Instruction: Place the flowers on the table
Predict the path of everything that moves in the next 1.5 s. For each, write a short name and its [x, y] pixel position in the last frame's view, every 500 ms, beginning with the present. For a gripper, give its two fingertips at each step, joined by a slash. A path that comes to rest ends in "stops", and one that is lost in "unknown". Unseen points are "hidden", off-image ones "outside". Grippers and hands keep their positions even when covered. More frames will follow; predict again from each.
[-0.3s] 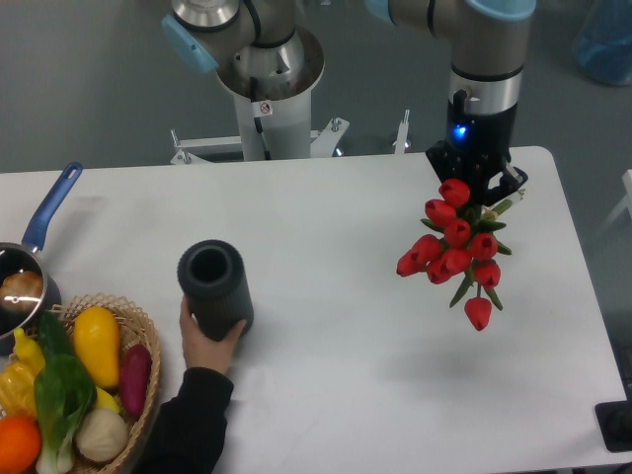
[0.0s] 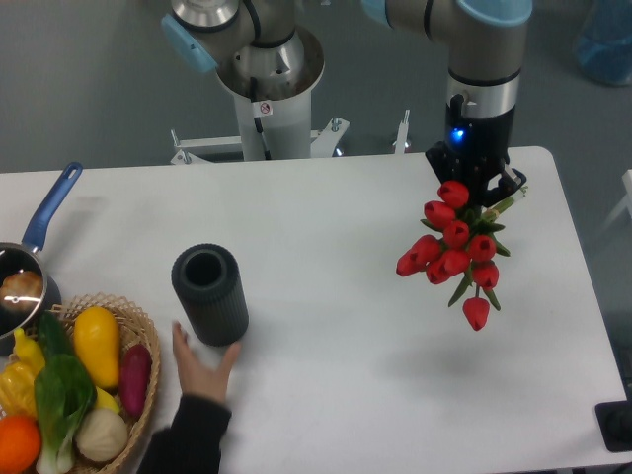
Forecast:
red tulip bouquet: [461, 249] [450, 247] [400, 278] [389, 292]
gripper: [470, 218]/[467, 217] [465, 218]/[461, 216] [458, 227]/[427, 210] [463, 227]/[414, 198]

